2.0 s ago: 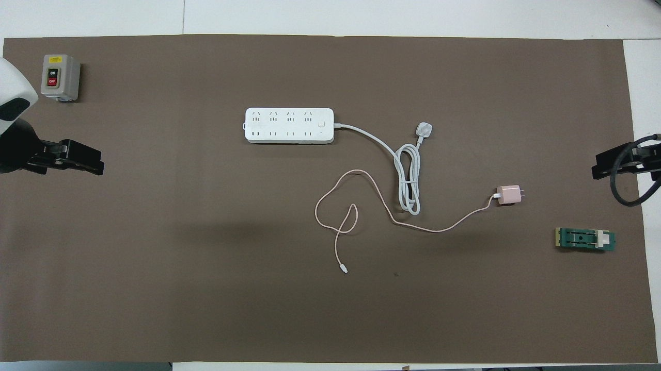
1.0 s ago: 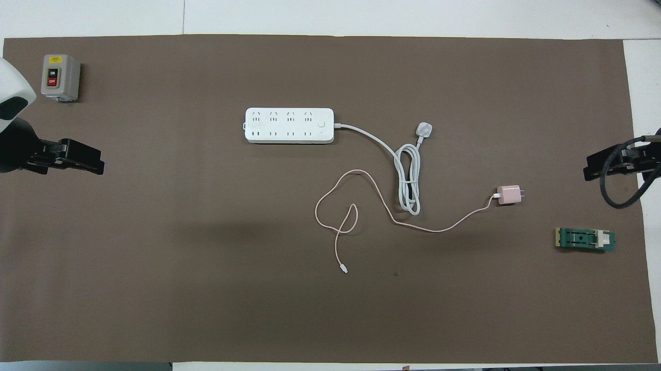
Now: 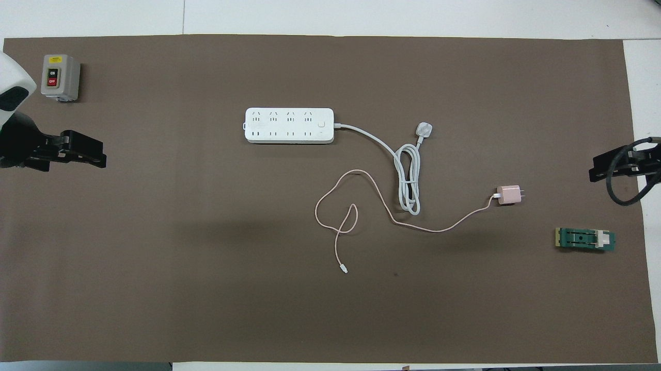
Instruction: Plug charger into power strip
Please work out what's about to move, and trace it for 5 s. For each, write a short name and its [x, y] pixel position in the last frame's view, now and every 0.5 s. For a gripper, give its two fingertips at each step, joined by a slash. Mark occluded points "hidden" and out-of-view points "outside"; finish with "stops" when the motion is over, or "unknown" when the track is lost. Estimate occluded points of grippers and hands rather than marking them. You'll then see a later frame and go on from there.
pink charger with cable: [509, 195] [509, 195] [509, 195] [509, 195] [509, 195] [509, 195] [509, 195] [509, 197] [500, 177] [449, 161] [401, 152]
robot's left gripper: [100, 162]/[46, 166] [146, 159]/[101, 165] [226, 154]/[188, 165] [236, 125]/[215, 147] [222, 124]/[222, 144] [247, 127]/[255, 148] [275, 126]/[280, 147] [293, 123]/[296, 144] [298, 129]/[302, 150] stops
robot's right gripper: [648, 178]/[594, 175] [605, 201]/[563, 170] [565, 202]/[549, 159] [543, 199]/[536, 159] [523, 212]/[514, 175] [520, 212]/[512, 176] [520, 212]/[511, 177] [513, 205]/[509, 187] [503, 187]/[499, 169] [453, 173]/[450, 152] [397, 163]/[397, 142]

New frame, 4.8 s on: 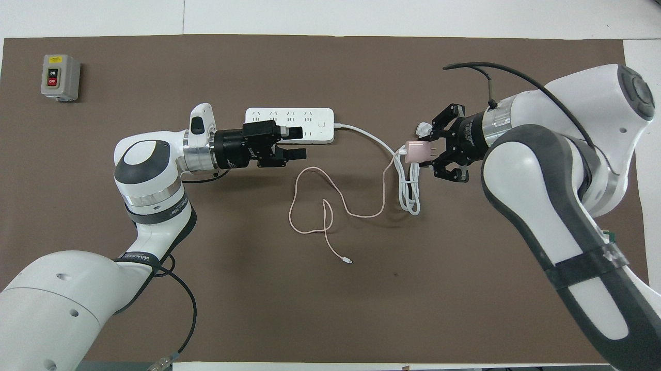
pink charger with cable: [418, 151] [379, 152] [348, 145] [330, 150] [317, 158] [318, 163] stops
robot's left gripper: [301, 131]/[304, 151] [300, 131]/[303, 150] [299, 134]/[302, 149] [299, 136]/[302, 149] [299, 137]/[302, 150] [301, 141]/[303, 153] [304, 151]/[305, 162] [301, 153]/[303, 164] [307, 161]/[309, 171] [308, 162]/[310, 172] [314, 166]/[315, 169]
robot's right gripper: [421, 163]/[420, 142] [384, 164]/[383, 142] [352, 156]/[352, 136] [336, 160]/[335, 140] [325, 169]/[323, 149] stops

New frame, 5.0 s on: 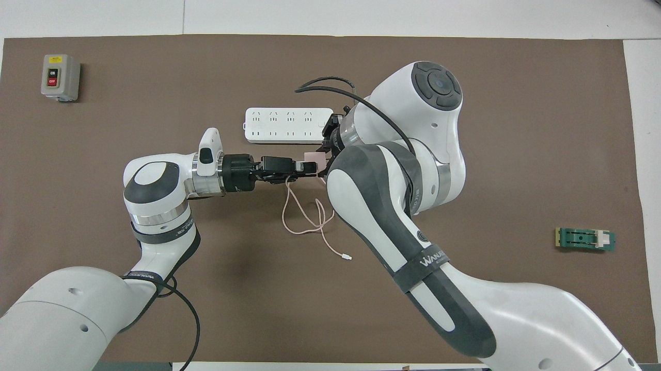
pink charger with cable: [315, 163] [307, 159] [272, 142] [234, 132] [193, 132] [170, 133] [157, 137] [149, 142] [158, 145] [152, 132] [180, 120]
robot's left gripper: [314, 166]/[315, 169] [310, 164]/[311, 168] [270, 145]/[271, 149] [232, 134]/[229, 138] [190, 137]/[184, 141] [170, 138]/[162, 140] [145, 137]/[134, 140] [147, 141]/[134, 147] [163, 143]/[149, 152] [160, 125]/[147, 134] [188, 119]/[177, 131]
robot's right gripper: [322, 173]/[321, 153] [321, 173]/[319, 151] [330, 177]/[328, 136] [400, 172]/[385, 131] [488, 181]/[451, 147] [564, 176]/[516, 155] [575, 181]/[525, 161] [576, 181]/[526, 161] [594, 183]/[544, 164] [619, 179]/[565, 167] [629, 176]/[575, 169]

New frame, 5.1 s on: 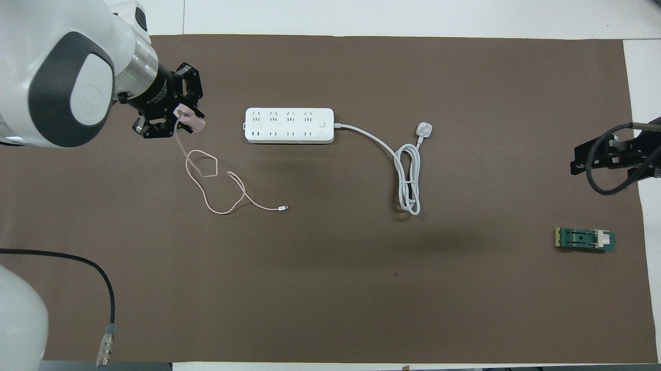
pink charger with cable: [190, 118] [233, 120] [246, 122] [261, 128] [263, 128] [255, 124] stops
robot's left gripper: [199, 115]/[190, 127] [237, 115]/[232, 128] [246, 114]/[245, 127] [265, 122]/[264, 134] [264, 122]/[261, 133] [256, 117]/[253, 129] stops

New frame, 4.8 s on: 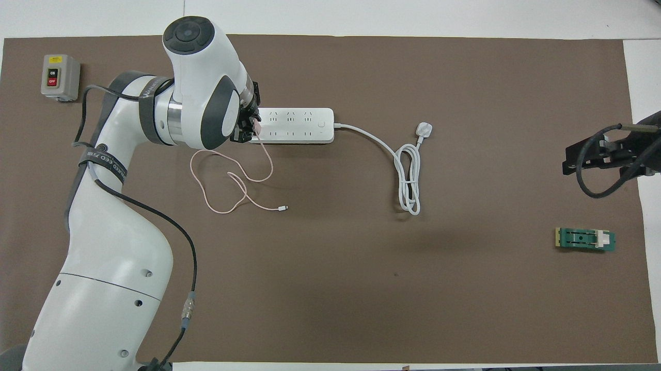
robot's right gripper: [621, 174]/[567, 168] [621, 174]/[567, 169] [621, 174]/[567, 169] [621, 174]/[567, 169] [621, 174]/[567, 169] [621, 174]/[567, 169] [621, 174]/[567, 169] [629, 175]/[573, 169] [635, 176]/[579, 170] stops

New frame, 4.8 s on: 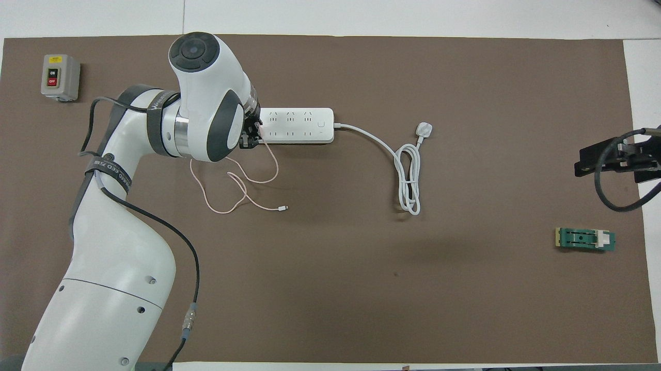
robot's left gripper: [258, 124]/[258, 136] [258, 124]/[258, 136] [258, 125]/[258, 137] [257, 126]/[257, 138] [226, 112]/[225, 139] [199, 105]/[187, 135] [111, 134]/[76, 158] [70, 158]/[11, 169] [84, 197]/[29, 206] [88, 172]/[30, 182] [98, 162]/[43, 171]

